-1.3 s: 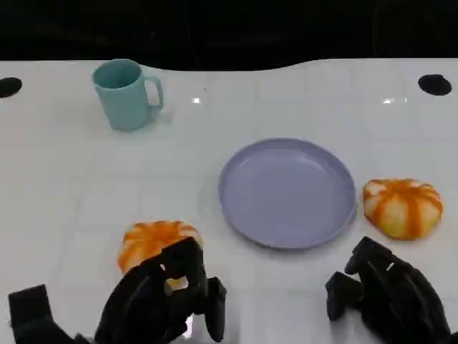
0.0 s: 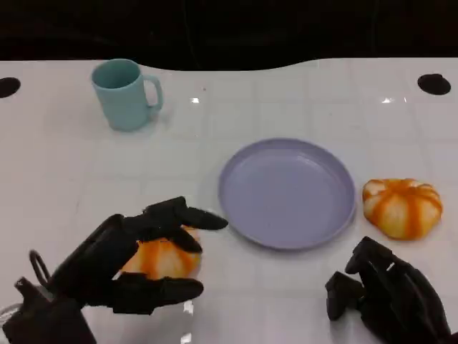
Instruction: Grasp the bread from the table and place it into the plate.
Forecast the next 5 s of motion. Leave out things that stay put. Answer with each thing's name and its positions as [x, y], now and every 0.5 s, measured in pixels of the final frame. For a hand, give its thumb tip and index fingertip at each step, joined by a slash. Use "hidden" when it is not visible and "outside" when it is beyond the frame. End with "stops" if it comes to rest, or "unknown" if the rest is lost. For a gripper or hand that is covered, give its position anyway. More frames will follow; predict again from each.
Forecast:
orange-striped bread roll: [160, 256] [160, 256] [160, 256] [167, 248] [161, 242] [189, 179] [229, 181] [270, 182] [267, 205] [264, 223] [264, 223]
left robot hand: [202, 288]/[227, 224] [155, 301]/[192, 205] [147, 300]/[180, 229] [164, 280]/[187, 225] [157, 268]/[175, 221] [198, 206]/[198, 153] [233, 207]/[244, 157] [269, 209]/[291, 162] [260, 222]/[285, 156] [248, 241]/[276, 158] [231, 277]/[253, 198]

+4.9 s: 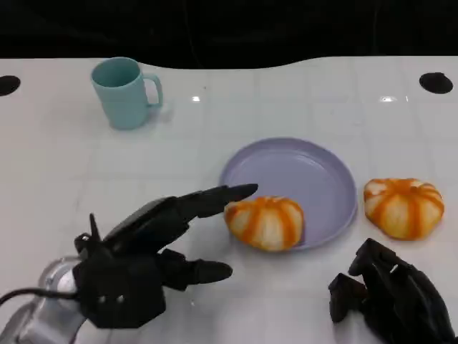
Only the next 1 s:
left robot hand: [231, 271]/[257, 187] [229, 302]/[239, 239] [227, 333]/[221, 292]

